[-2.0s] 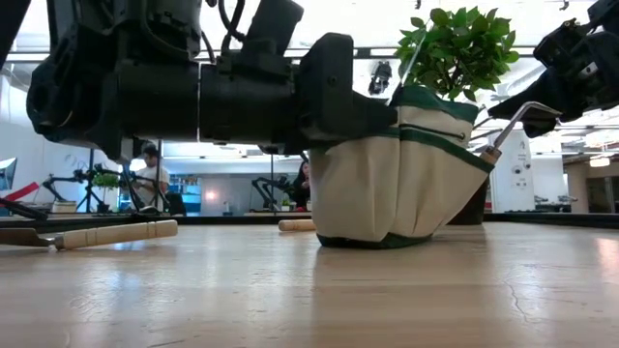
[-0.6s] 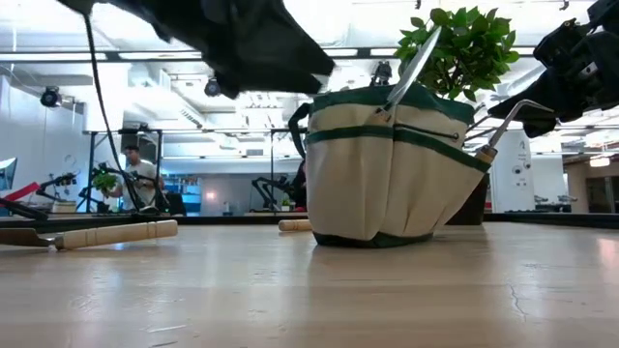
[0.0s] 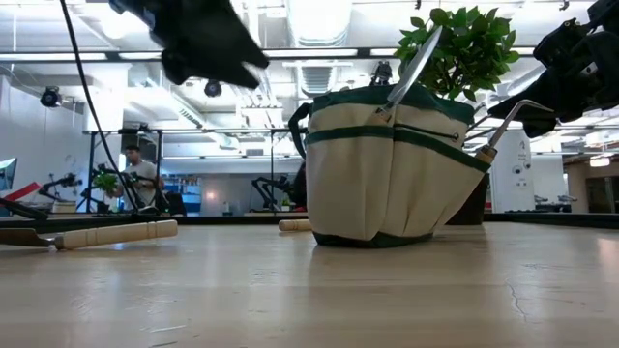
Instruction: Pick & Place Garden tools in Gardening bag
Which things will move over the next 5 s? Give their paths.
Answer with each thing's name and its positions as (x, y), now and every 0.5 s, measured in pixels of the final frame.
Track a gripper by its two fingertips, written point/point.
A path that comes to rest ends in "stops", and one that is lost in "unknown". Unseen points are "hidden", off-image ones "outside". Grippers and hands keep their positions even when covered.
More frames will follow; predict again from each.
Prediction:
narrow trowel with wooden handle: (81, 236) (81, 236) (81, 236) (81, 236) (81, 236) (81, 236) (81, 236) (81, 236) (81, 236) (87, 234) (131, 218)
robot's left gripper: (264, 63)/(273, 37) (244, 95)/(260, 88) (169, 188)/(181, 182) (117, 206)/(116, 196) (104, 207)/(96, 196) (99, 215)/(91, 207) (93, 250)/(83, 250) (107, 246)/(96, 247) (111, 246)/(104, 247) (108, 246)/(104, 247) (168, 217)/(167, 217)

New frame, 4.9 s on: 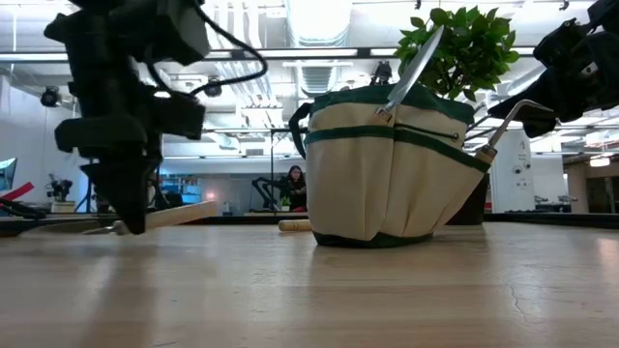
wide-bladed garden trowel: (391, 104) (391, 104) (391, 104) (391, 104) (391, 104) (391, 104) (391, 104) (391, 104) (385, 106) (376, 108) (360, 111)
narrow trowel with wooden handle: (118, 223) (207, 184) (251, 127) (287, 41) (308, 19) (328, 6) (332, 14) (331, 31) (334, 53) (339, 78) (323, 93)
hand rake with wooden handle: (487, 153) (487, 153) (487, 153) (487, 153) (487, 153) (487, 153) (487, 153) (487, 153) (485, 152) (481, 152) (475, 152)
robot's left gripper: (155, 222)/(153, 223) (237, 177)/(240, 176) (266, 113)/(271, 110) (293, 17)/(297, 11) outside outside outside outside (344, 15)/(350, 8) (344, 50)/(352, 46) (321, 74)/(329, 72)

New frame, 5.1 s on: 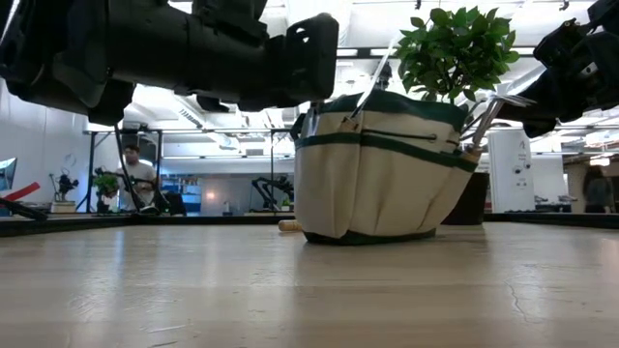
canvas gardening bag with green trim: (381, 168) (368, 170) (366, 170) (366, 170) (367, 170) (370, 170) stops
wide-bladed garden trowel: (356, 112) (328, 120) (318, 119) (322, 122) (325, 124) (328, 125) (330, 124) (333, 124) (343, 120) stops
narrow trowel with wooden handle: (318, 96) (313, 120) (304, 120) (303, 127) (303, 134) (303, 139) (304, 137) (308, 133) (312, 124) stops
hand rake with wooden handle: (473, 152) (449, 150) (446, 149) (448, 149) (449, 150) (452, 151) (453, 151) (454, 151) stops
robot's left gripper: (321, 76)/(329, 74) (312, 102)/(320, 101) (307, 104)/(315, 103) (306, 103)/(313, 101) (307, 115)/(315, 114) (311, 131)/(318, 129) (307, 133)/(323, 129) (305, 127)/(332, 114) (315, 99)/(340, 90) (302, 65)/(321, 48) (298, 40)/(314, 20)

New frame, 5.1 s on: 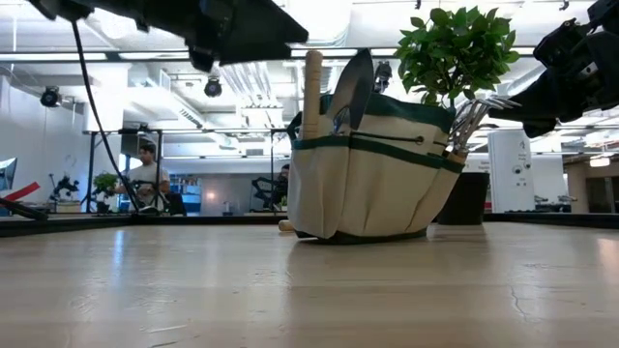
hand fork with wooden handle: (331, 224) (331, 224) (331, 224) (331, 224) (331, 224) (331, 224) (331, 224) (329, 224) (325, 224) (310, 220) (293, 191)
robot's left gripper: (293, 33)/(309, 13) (258, 20)/(273, 3) (240, 63)/(256, 53) (246, 138)/(260, 136) (272, 186)/(283, 189) (284, 196)/(297, 195) (294, 213)/(308, 212) (298, 221)/(310, 222) (294, 232)/(298, 232) (283, 223)/(287, 223) (267, 191)/(271, 191)

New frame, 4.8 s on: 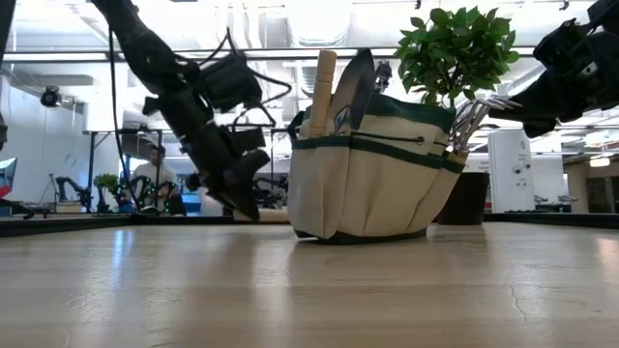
hand fork with wooden handle: (291, 216) (296, 154) (313, 92) (302, 48) (284, 8) (282, 0) (287, 0) (297, 1) (315, 3) (326, 3) (334, 3)
robot's left gripper: (265, 211)/(269, 210) (266, 153)/(271, 152) (276, 98)/(280, 96) (303, 27)/(306, 21) outside outside outside outside (265, 26)/(272, 25) (284, 28)/(292, 30) (284, 25)/(291, 27)
robot's right gripper: (490, 115)/(490, 116) (490, 115)/(490, 116) (490, 115)/(490, 116) (490, 115)/(490, 116) (490, 115)/(490, 116) (487, 107)/(487, 107) (497, 1)/(497, 1) outside outside outside outside/(379, 4)

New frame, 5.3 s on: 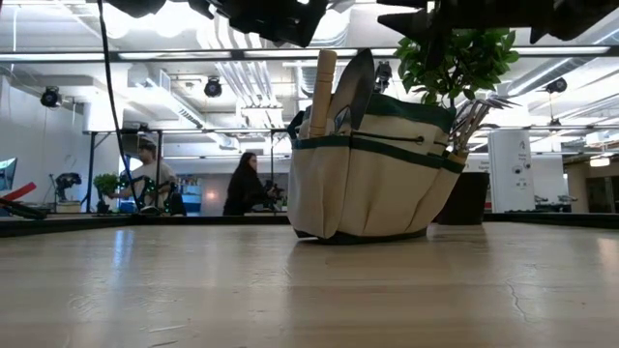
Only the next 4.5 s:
hand fork with wooden handle: (335, 2) (336, 1) (342, 4) (349, 7) (350, 10) (349, 15) (349, 22) (349, 29) stops
robot's left gripper: (286, 24)/(293, 25) (287, 23)/(294, 25) (304, 17)/(311, 18) (313, 24)/(320, 24) (318, 28)/(326, 28) (309, 32)/(317, 33) (309, 33)/(317, 34) (307, 31)/(321, 33) (299, 32)/(327, 33) outside
robot's right gripper: (377, 4)/(378, 19) outside/(379, 19) outside/(379, 13) outside/(379, 7) outside/(372, 8) outside/(358, 6) (357, 1)/(357, 2) stops

